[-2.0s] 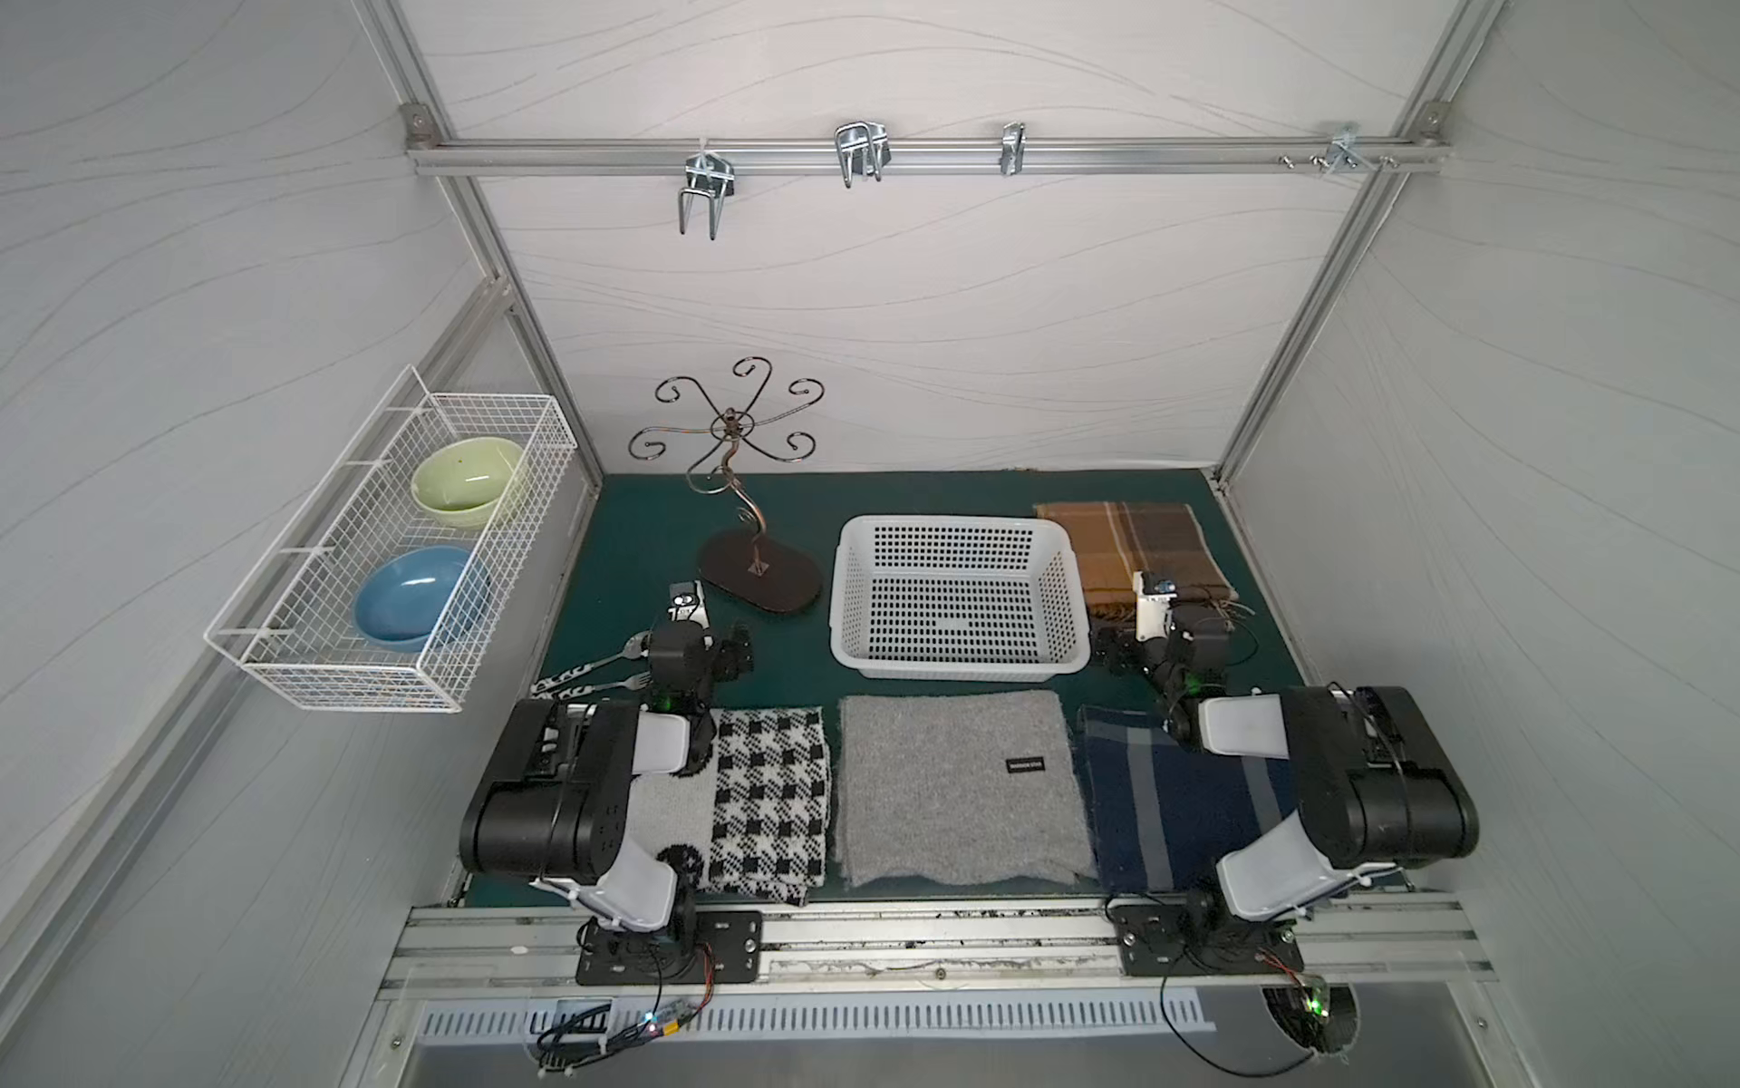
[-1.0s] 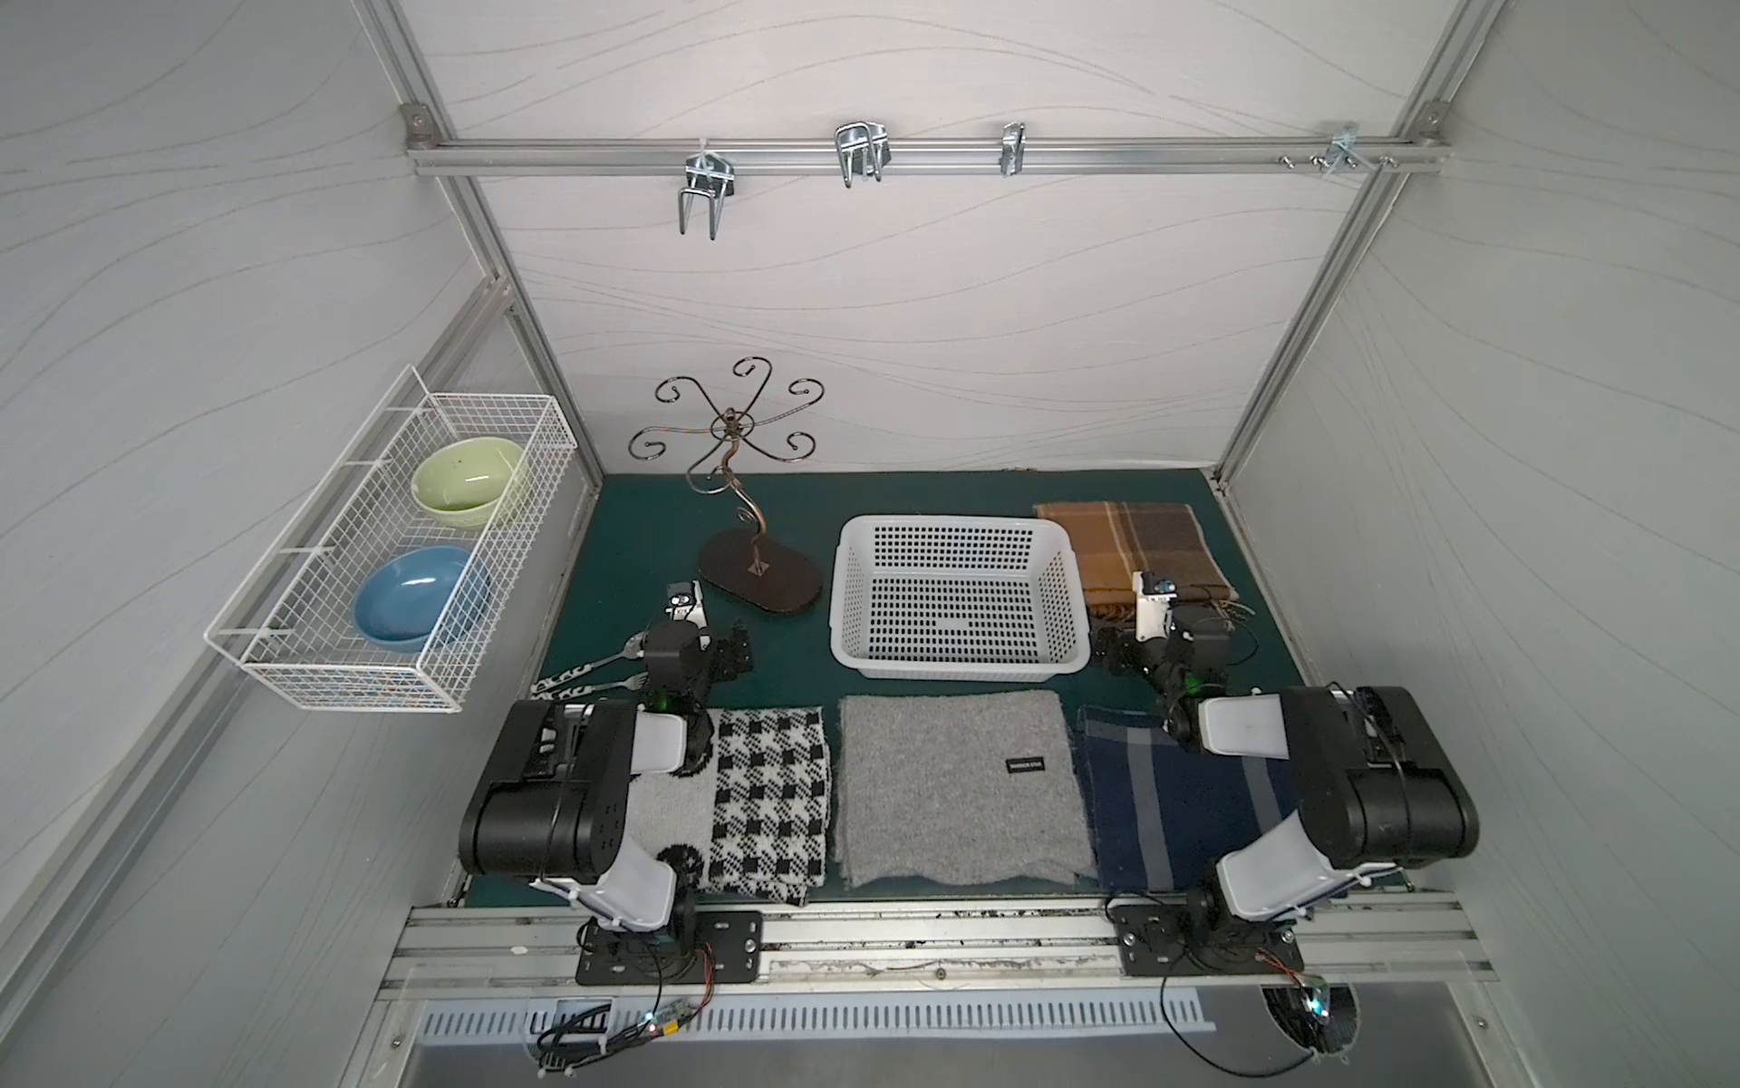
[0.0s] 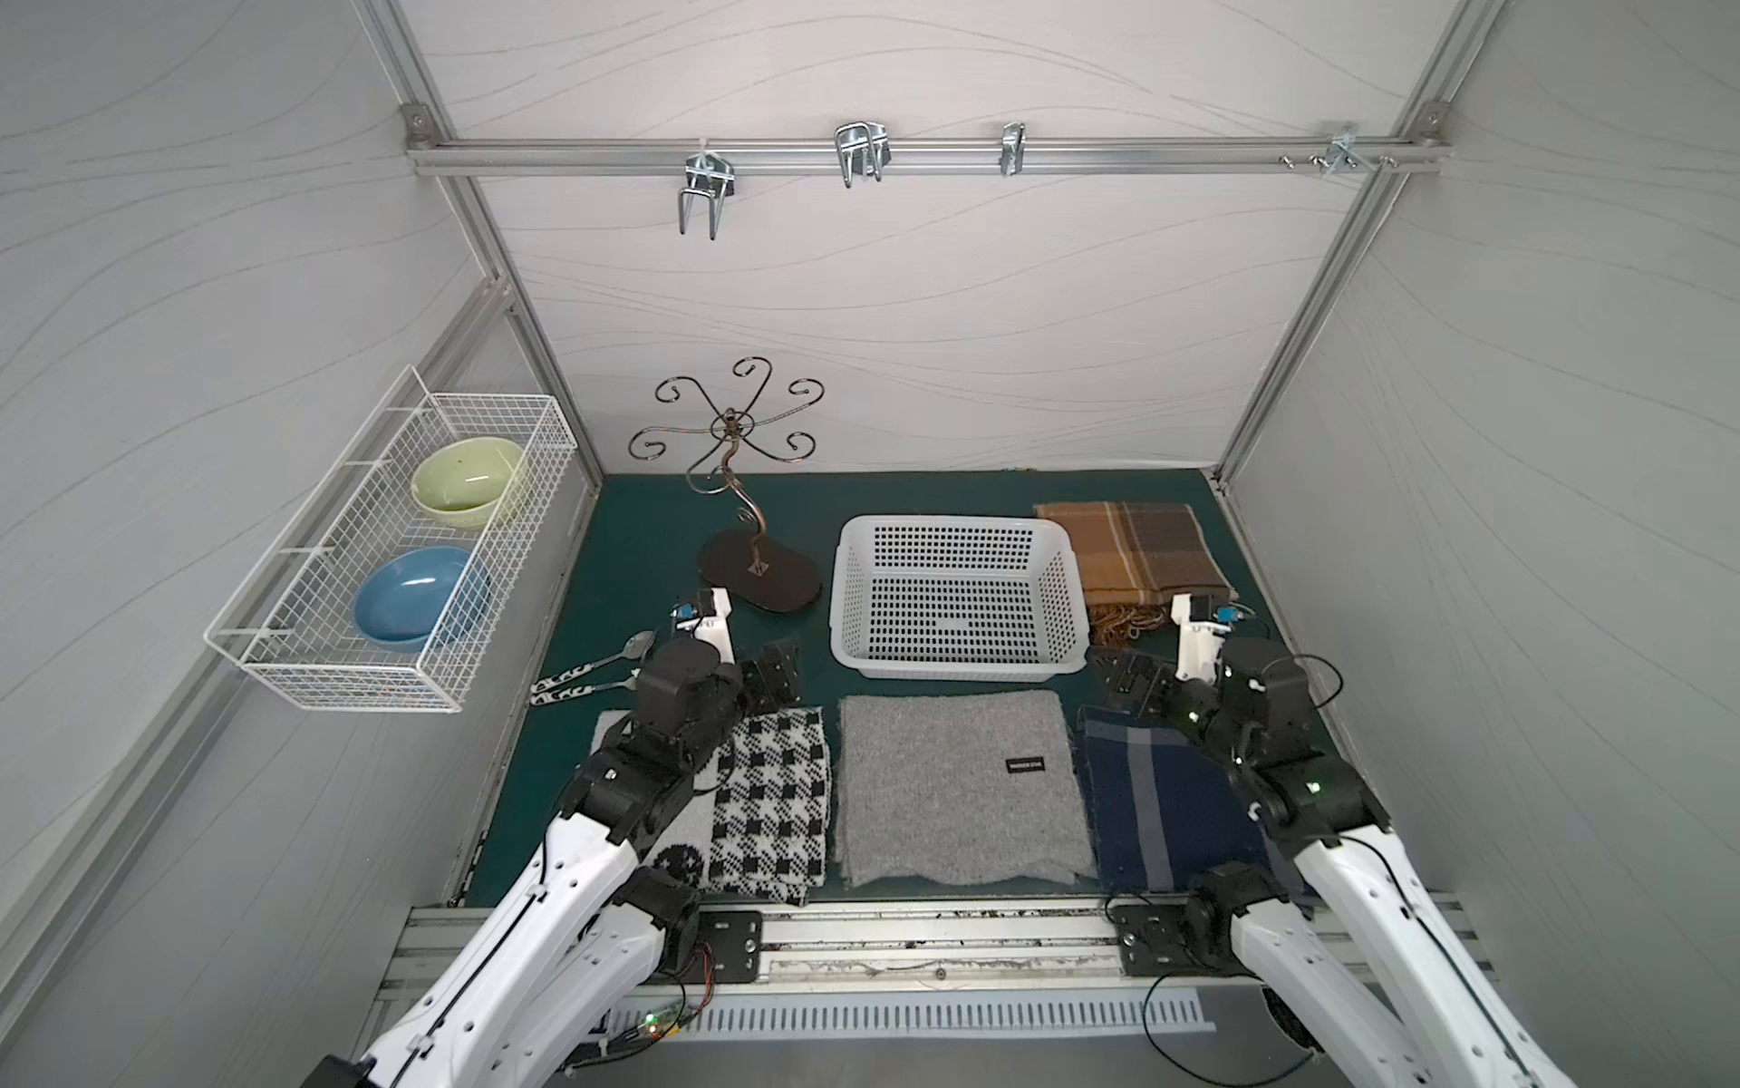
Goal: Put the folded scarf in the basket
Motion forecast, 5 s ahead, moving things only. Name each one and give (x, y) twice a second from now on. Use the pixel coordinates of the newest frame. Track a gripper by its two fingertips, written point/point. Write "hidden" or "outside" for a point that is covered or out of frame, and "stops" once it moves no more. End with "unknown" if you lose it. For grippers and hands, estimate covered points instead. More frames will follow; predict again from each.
left gripper: (794, 664)/(797, 685) (854, 757)/(854, 772) (867, 772)/(862, 783) (870, 775)/(865, 786) (871, 775)/(866, 786) (887, 770)/(881, 781) (893, 770)/(888, 781) (900, 770)/(895, 781) (908, 775)/(904, 782) (906, 772)/(904, 778) (900, 762)/(898, 770)
right gripper: (1101, 666)/(1101, 688) (1039, 753)/(1048, 767) (1022, 762)/(1036, 775) (1006, 754)/(1019, 770) (1012, 762)/(1018, 772) stops

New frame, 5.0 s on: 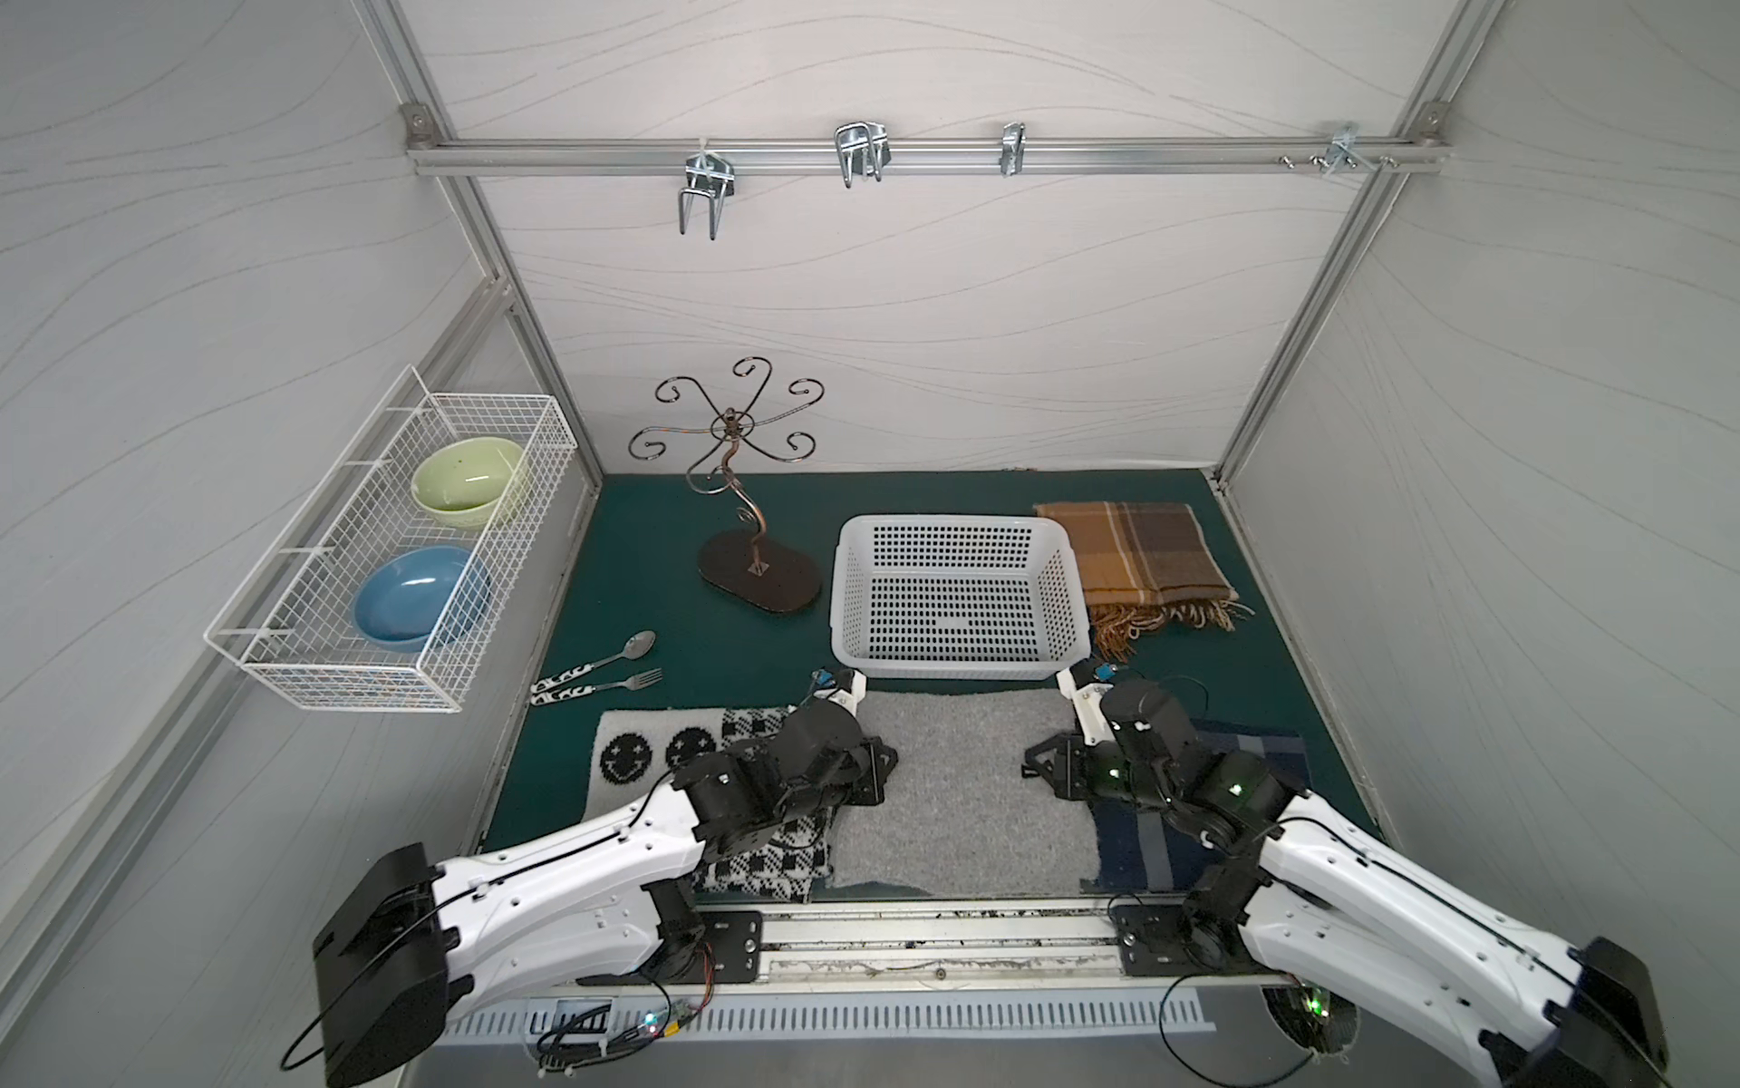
grey folded scarf: (965, 792) (984, 683) (971, 601) stops
left gripper: (900, 762)/(897, 770) (919, 656)/(916, 664) (941, 568)/(938, 577) (920, 572)/(918, 581) (924, 576)/(921, 585) (922, 579)/(919, 587) (914, 584)/(911, 595) (911, 554)/(908, 570) (918, 583)/(916, 591) (911, 582)/(908, 590) (933, 617)/(930, 628)
right gripper: (1022, 759)/(1025, 770) (1036, 645)/(1039, 656) (1022, 568)/(1025, 577) (1003, 570)/(1005, 579) (1001, 576)/(1003, 584) (1000, 579)/(1003, 587) (1003, 579)/(1008, 593) (1021, 546)/(1026, 563) (1005, 572)/(1007, 581) (1009, 574)/(1011, 582) (1050, 629)/(1057, 639)

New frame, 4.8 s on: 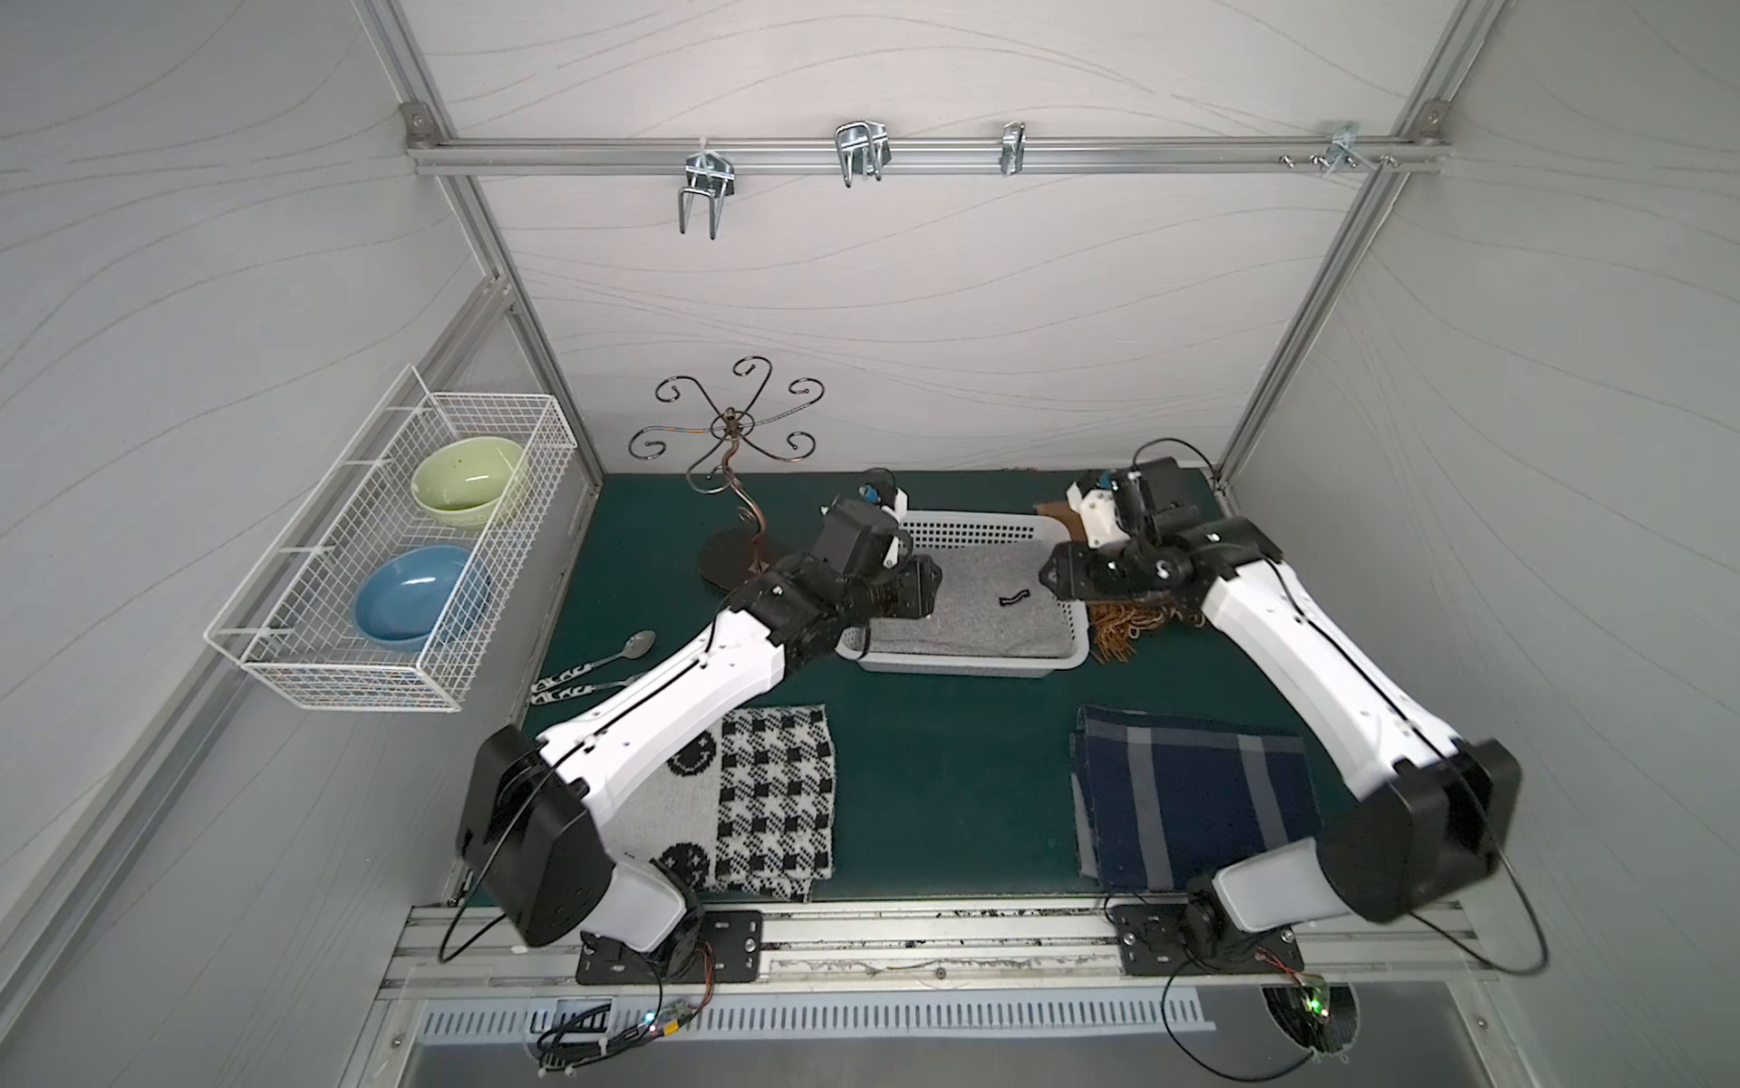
navy striped folded scarf: (1196, 800) (1196, 800) (1196, 800) (1177, 798) (1094, 790) (1049, 786) (1047, 786) (1036, 786) (985, 786) (965, 786) (965, 784)
left gripper: (941, 574)/(938, 585) (917, 703)/(914, 714) (889, 759)/(886, 770) (893, 771)/(890, 781) (898, 782)/(895, 793) (914, 790)/(912, 801) (962, 784)/(957, 795) (954, 786)/(951, 794) (900, 786)/(897, 794) (904, 776)/(894, 787) (911, 768)/(902, 781)
right gripper: (1039, 571)/(1041, 582) (1072, 746)/(1089, 755) (1085, 792)/(1104, 800) (1063, 792)/(1082, 798) (987, 785)/(1006, 790) (960, 766)/(975, 775) (1009, 763)/(1019, 773) (1043, 769)/(1051, 780) (1057, 775)/(1065, 786) (1055, 773)/(1064, 787) (1026, 765)/(1036, 781)

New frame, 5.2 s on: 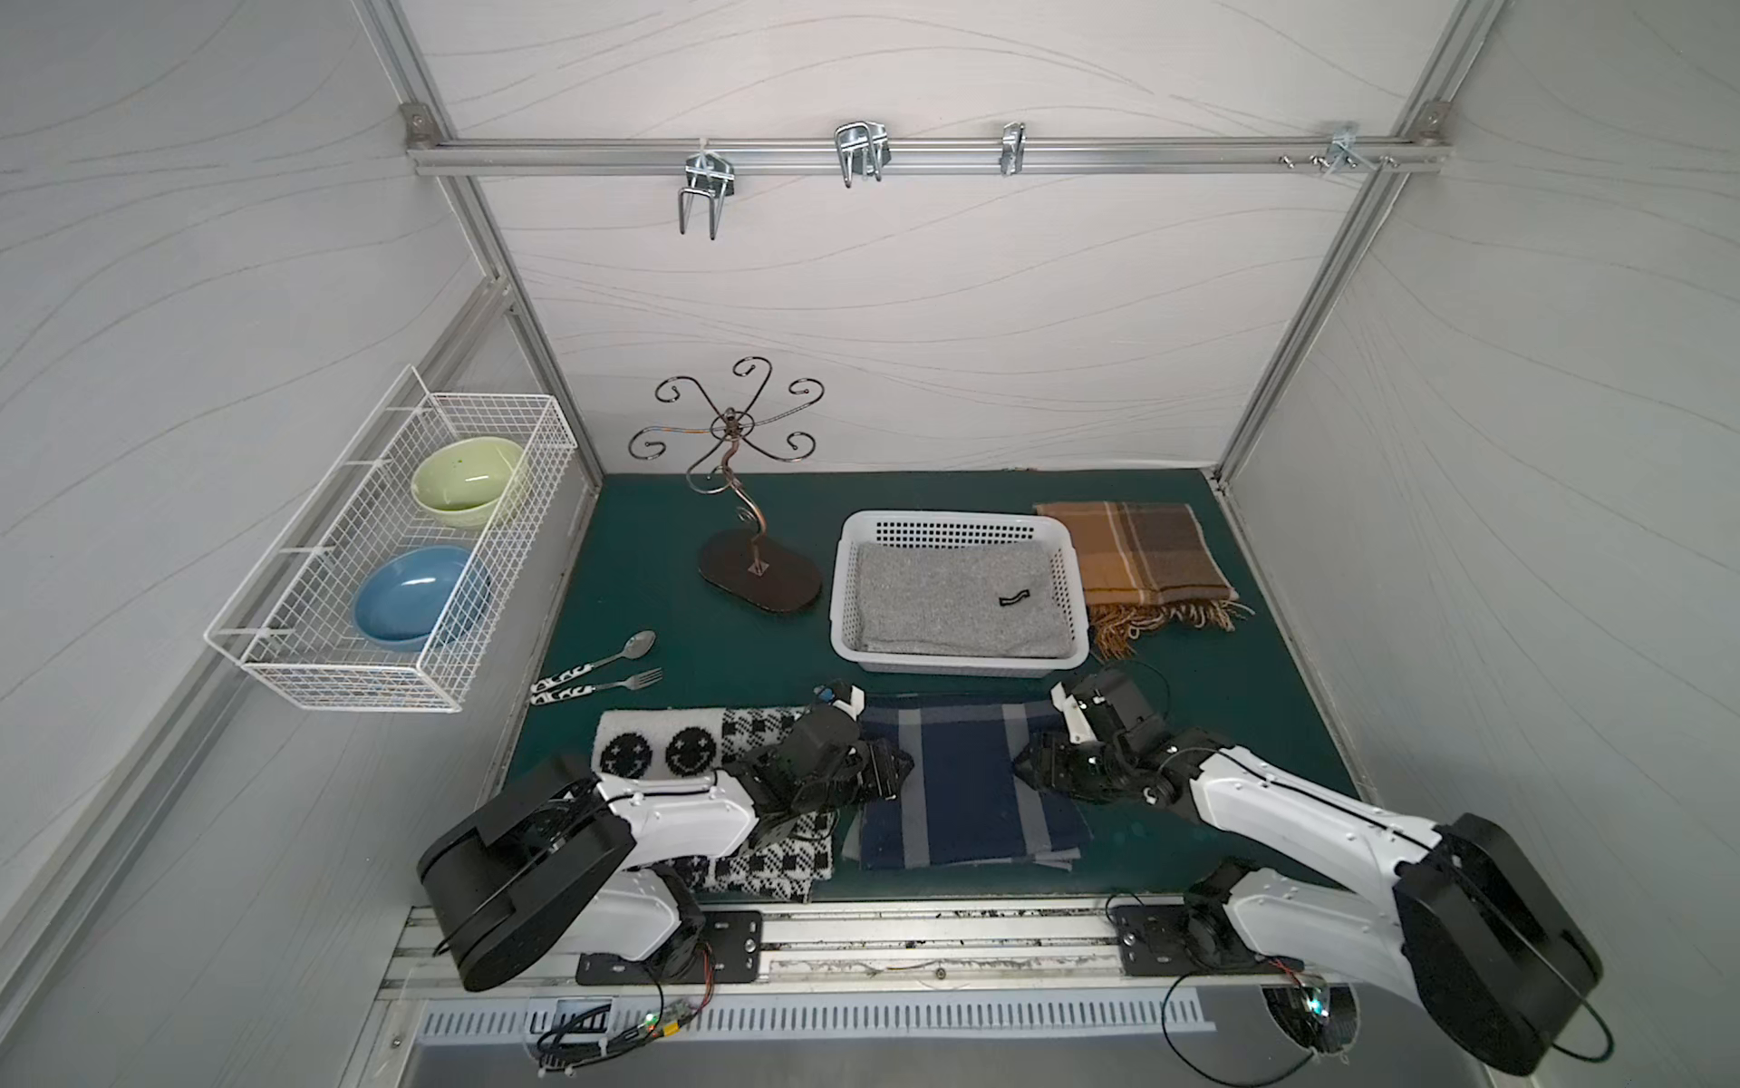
navy striped folded scarf: (965, 783) (957, 787) (953, 787) (955, 787) (963, 758) (971, 651) (971, 593) stops
left gripper: (913, 764)/(905, 778) (898, 772)/(894, 782) (892, 776)/(890, 784) (895, 772)/(892, 780) (897, 737)/(895, 746) (909, 633)/(906, 641) (916, 571)/(914, 579) (908, 568)/(905, 578) (906, 566)/(901, 583) (906, 557)/(901, 574) (924, 564)/(921, 574)
right gripper: (1014, 762)/(1025, 778) (1012, 765)/(1016, 774) (1013, 763)/(1015, 771) (1015, 763)/(1018, 771) (1025, 732)/(1027, 741) (1036, 624)/(1039, 633) (1026, 569)/(1029, 577) (1014, 571)/(1017, 580) (1021, 569)/(1026, 583) (1038, 556)/(1043, 572) (1008, 559)/(1011, 570)

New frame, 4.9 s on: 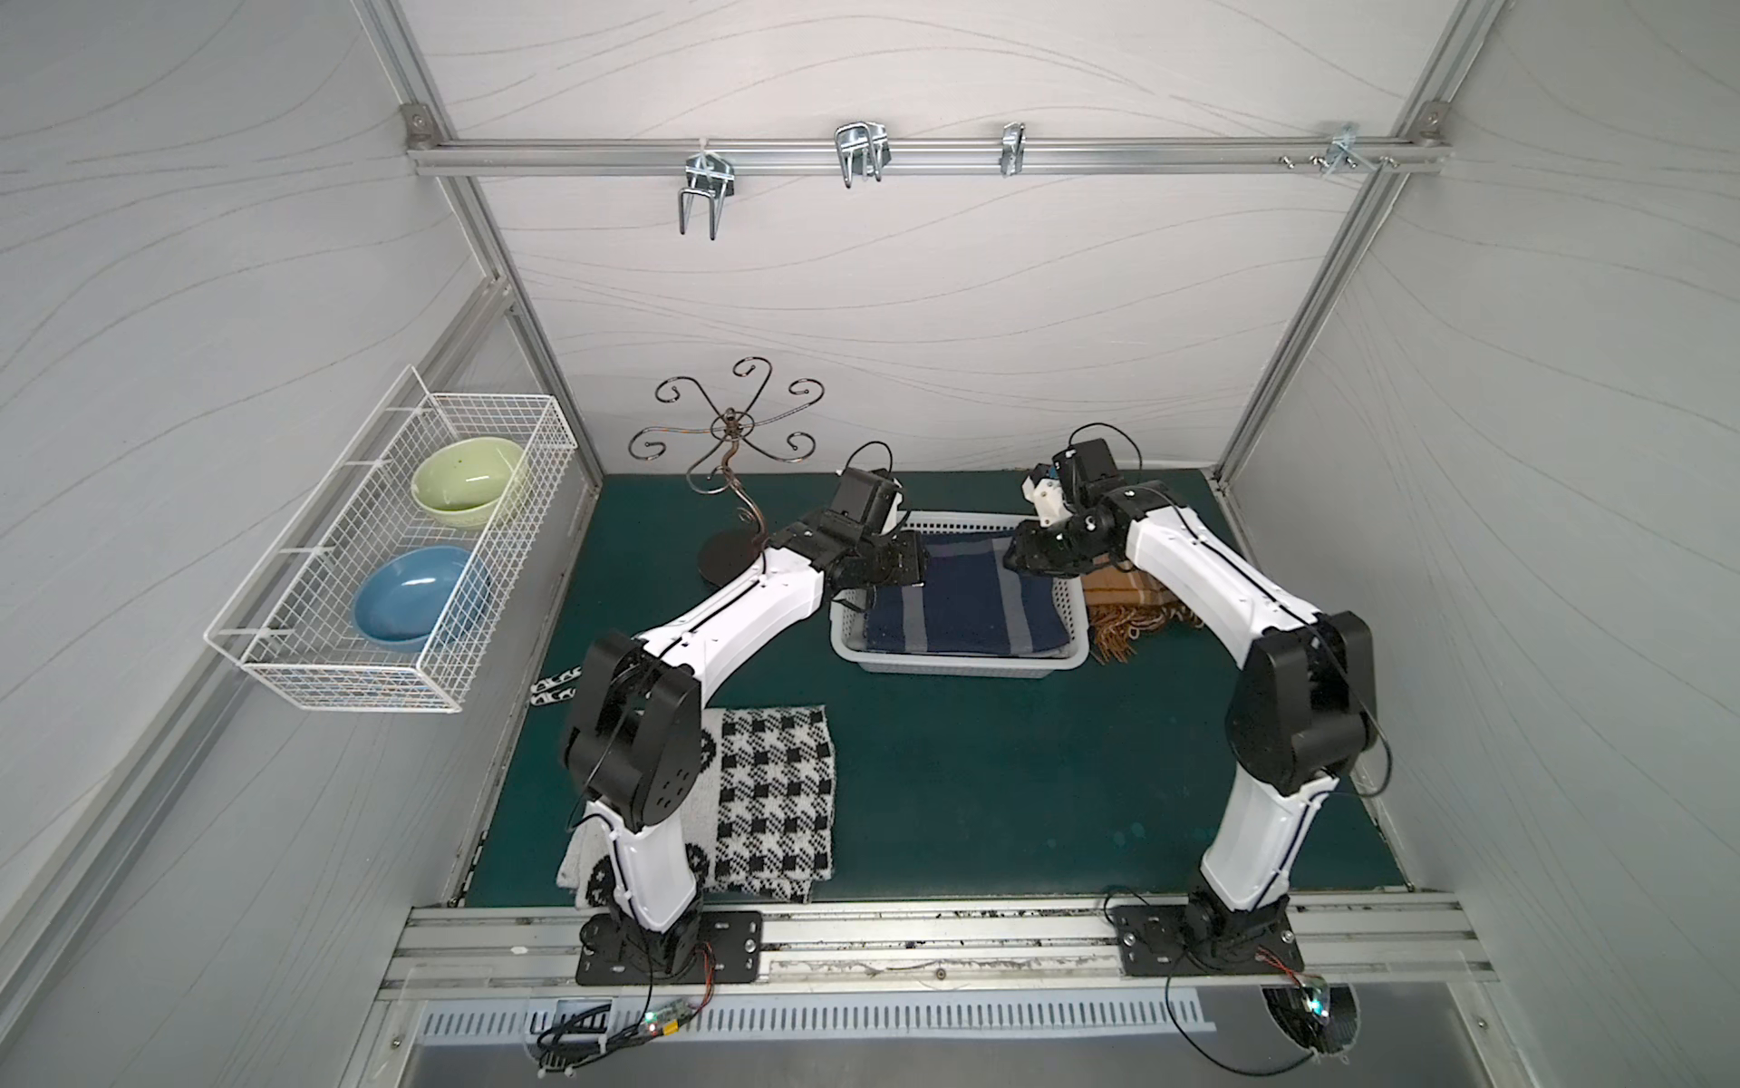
black and white smiley houndstooth scarf: (707, 800) (707, 800) (707, 800) (707, 800) (707, 800) (726, 798) (848, 786) (916, 781) stops
left gripper: (930, 555)/(927, 566) (908, 590)/(905, 598) (873, 609)/(870, 620) (837, 688)/(834, 699) (811, 699)/(809, 710) (803, 704)/(801, 715) (812, 720)/(809, 733) (820, 735)/(814, 754) (834, 740)/(823, 761) (849, 738)/(836, 760) (851, 758)/(845, 767)
right gripper: (1006, 552)/(1009, 563) (1014, 579)/(1017, 588) (992, 645)/(1000, 661) (885, 782)/(896, 798) (814, 789)/(824, 804) (818, 790)/(823, 799) (936, 781)/(942, 790) (1001, 781)/(1007, 790) (983, 781)/(993, 795) stops

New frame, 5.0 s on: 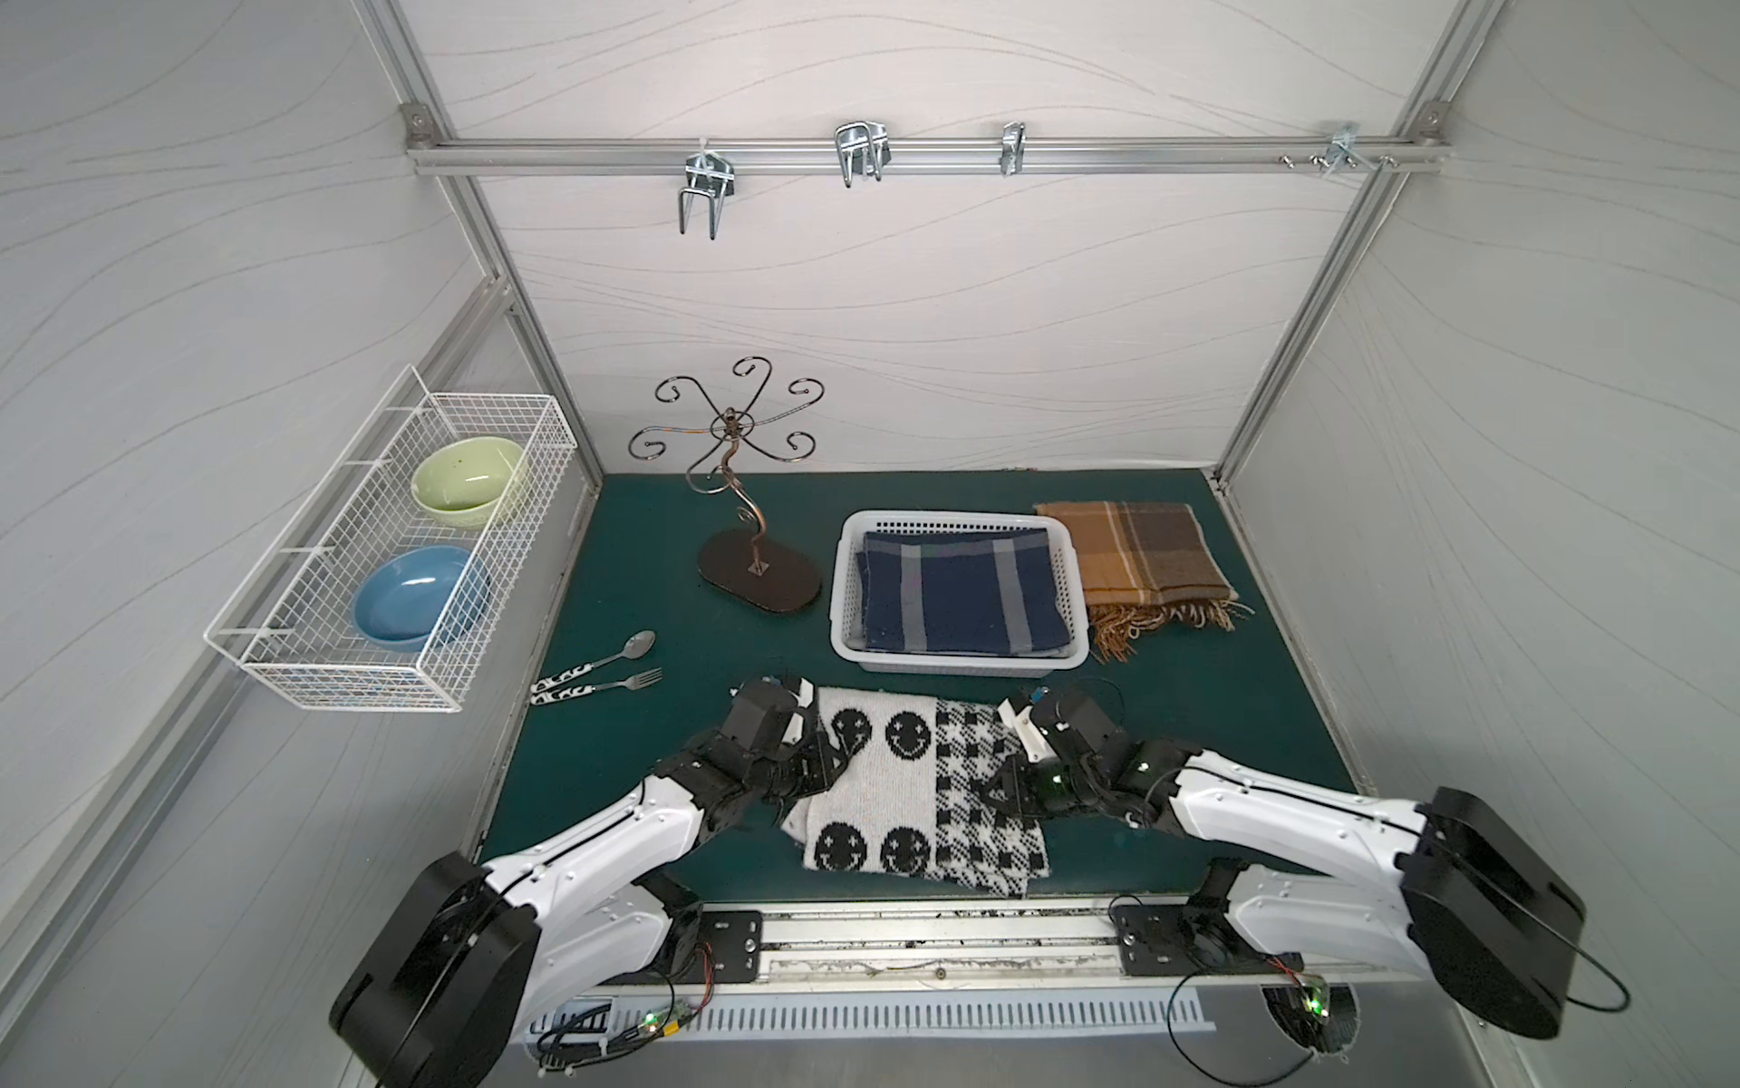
black and white smiley houndstooth scarf: (922, 789) (943, 745) (965, 598) stops
left gripper: (851, 759)/(845, 767) (862, 710)/(856, 718) (922, 571)/(916, 579) (908, 563)/(903, 571) (916, 549)/(905, 571) (884, 574)/(878, 590) (893, 620)/(887, 632) (903, 634)/(897, 642) (875, 620)/(870, 628) stops
right gripper: (982, 789)/(984, 797) (1003, 743)/(1006, 751) (1022, 574)/(1025, 582) (1011, 558)/(1014, 566) (1006, 563)/(1011, 577) (1003, 563)/(1011, 577) (1034, 565)/(1039, 578) (1041, 571)/(1047, 582) (1022, 582)/(1028, 590) (1019, 612)/(1025, 620) (1039, 596)/(1044, 604)

